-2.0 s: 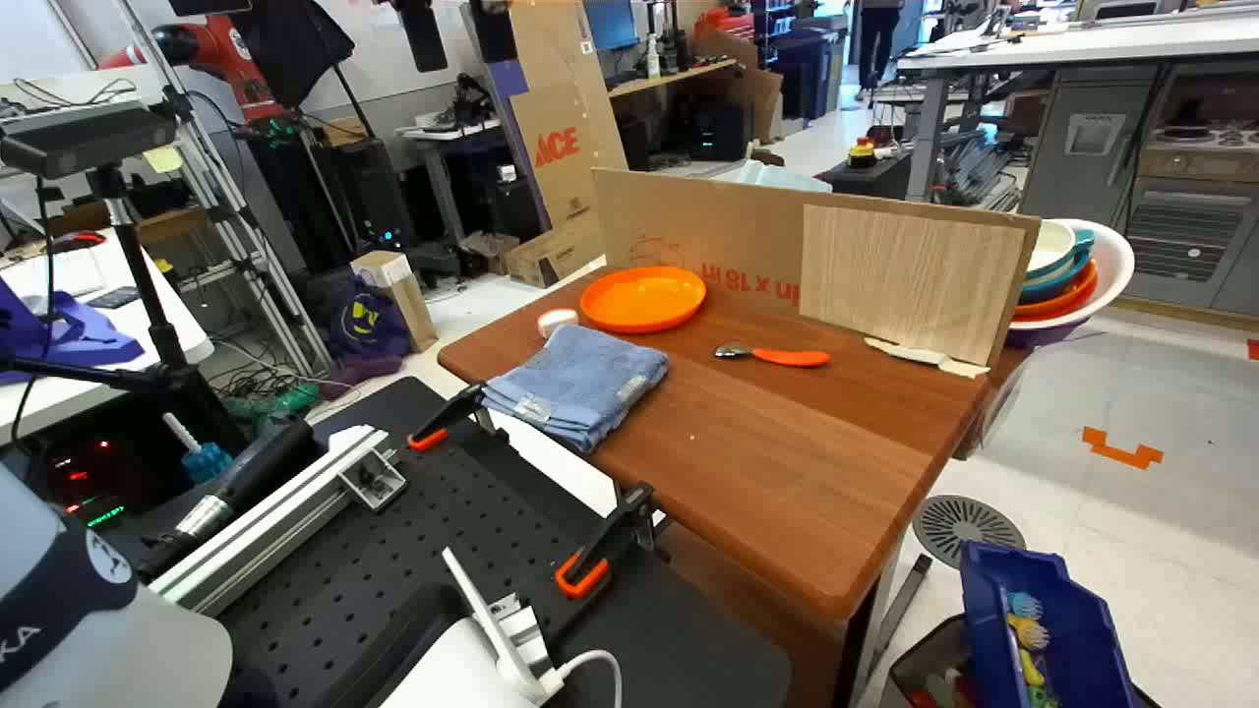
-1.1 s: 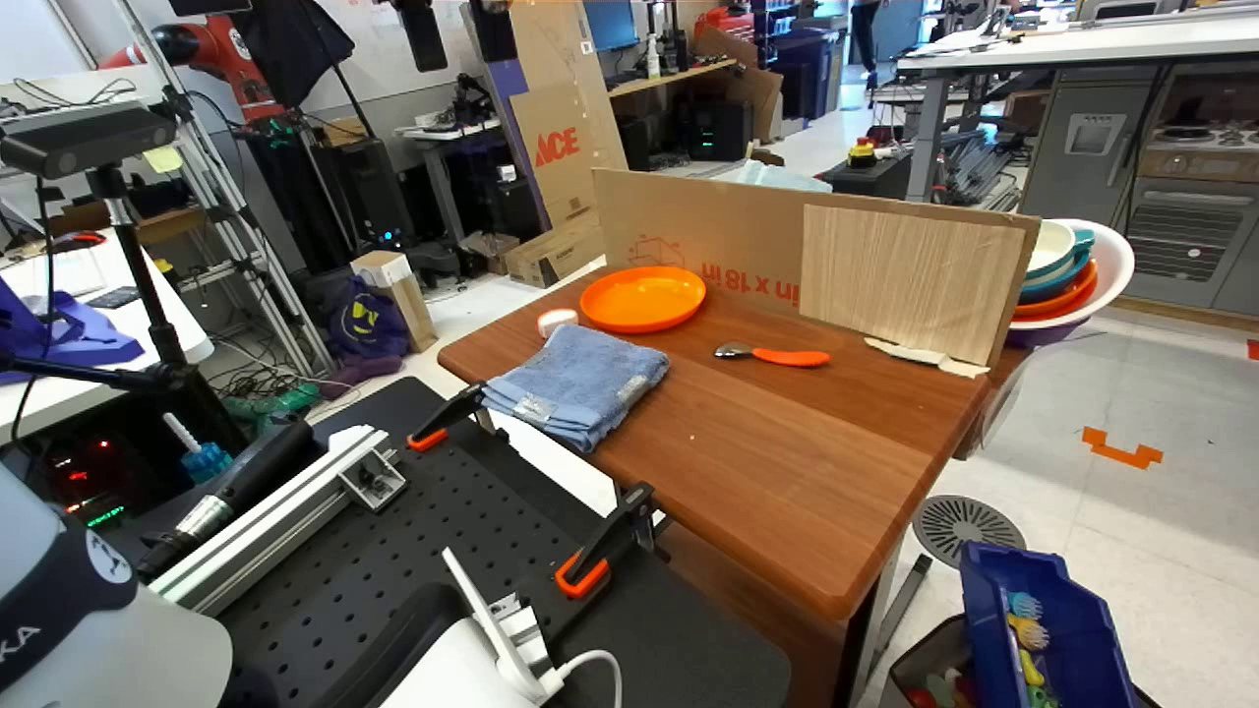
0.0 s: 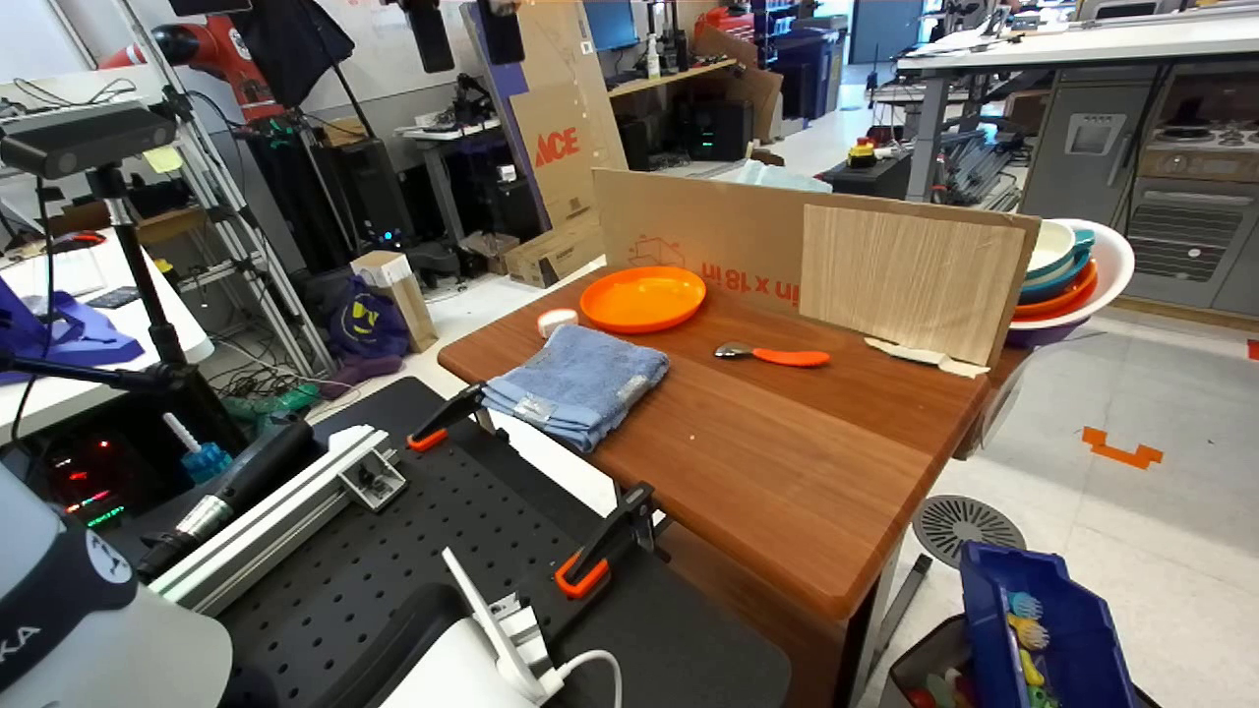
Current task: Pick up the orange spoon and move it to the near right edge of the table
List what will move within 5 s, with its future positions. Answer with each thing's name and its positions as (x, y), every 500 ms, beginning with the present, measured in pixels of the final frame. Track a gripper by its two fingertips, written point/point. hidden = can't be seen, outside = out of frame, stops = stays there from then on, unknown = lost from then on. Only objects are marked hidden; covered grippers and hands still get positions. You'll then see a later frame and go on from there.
gripper: (509, 62)/(445, 71) (603, 75)/(540, 65) (717, 118)/(663, 84) (787, 192)/(747, 145) (818, 268)/(789, 217) (821, 330)/(806, 278) (817, 365)/(810, 314) (809, 381)/(806, 331) (808, 374)/(807, 342) (811, 361)/(811, 348) (812, 356)/(812, 344)

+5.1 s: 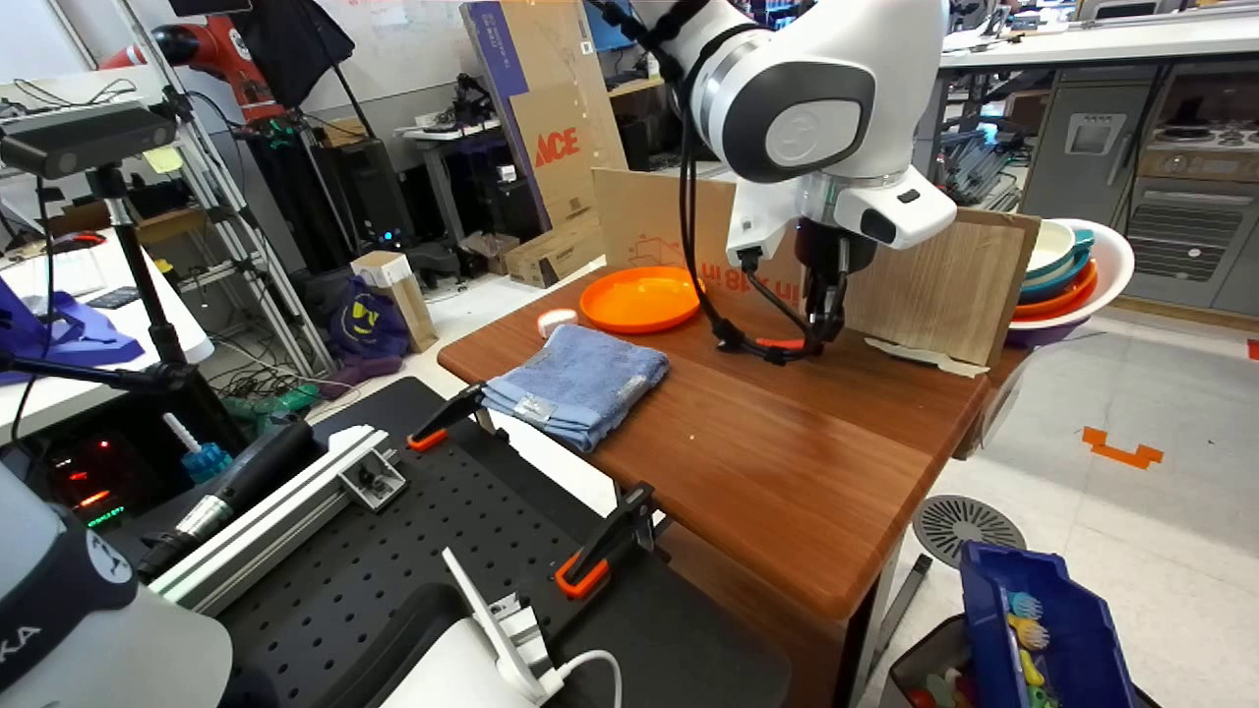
orange-handled spoon: (771, 346) (760, 336) (742, 384) (742, 384) (742, 384) (742, 384) (742, 384) (743, 382) (749, 376) (754, 371) (769, 375)
gripper: (812, 354)/(811, 341) (799, 333)/(796, 320) (798, 351)/(792, 336) (796, 358)/(781, 327) (772, 376)/(758, 315) (760, 394)/(763, 335) (753, 425)/(762, 371) (756, 402)/(759, 381) (760, 392)/(761, 385) (761, 372)/(762, 364) (786, 399)/(784, 392)

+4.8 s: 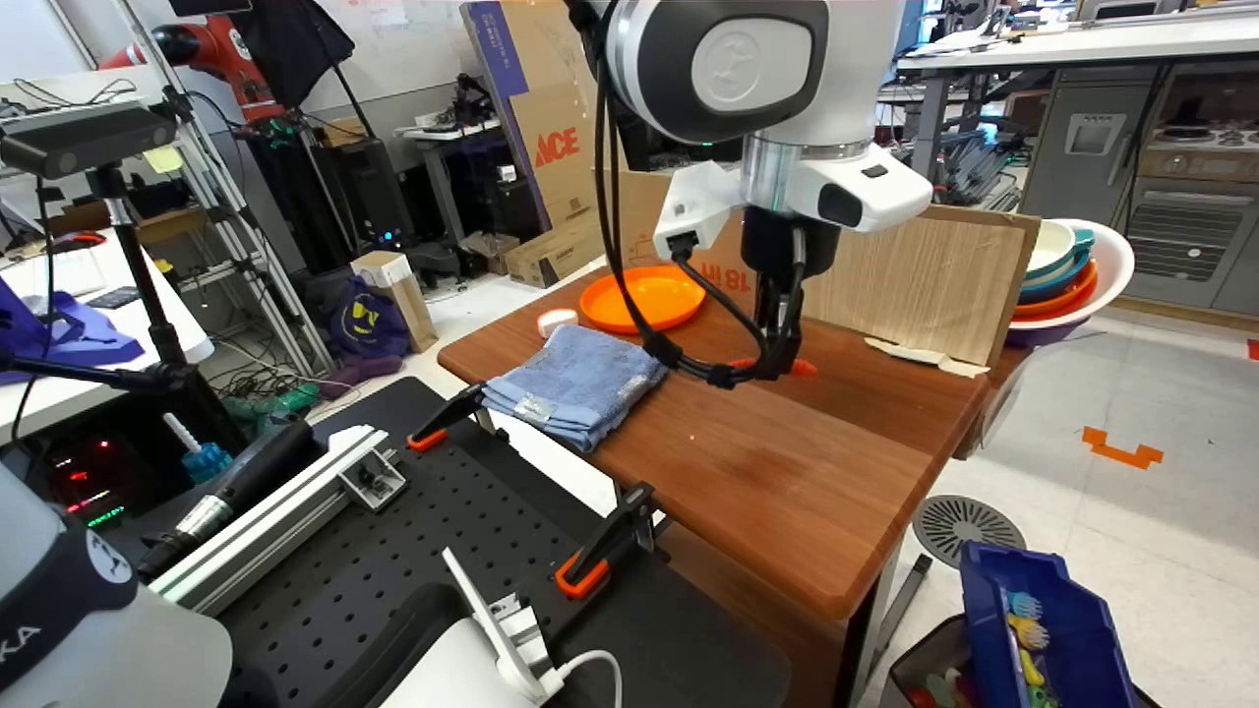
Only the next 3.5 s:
orange-handled spoon: (757, 368) (786, 387) (814, 405) (840, 424) (845, 446) (848, 460) stops
gripper: (765, 382)/(765, 375) (837, 405)/(830, 398) (855, 404)/(844, 398) (878, 432)/(865, 427) (879, 462)/(867, 456) (879, 458)/(867, 453) (898, 458)/(841, 433) (915, 447)/(829, 412)

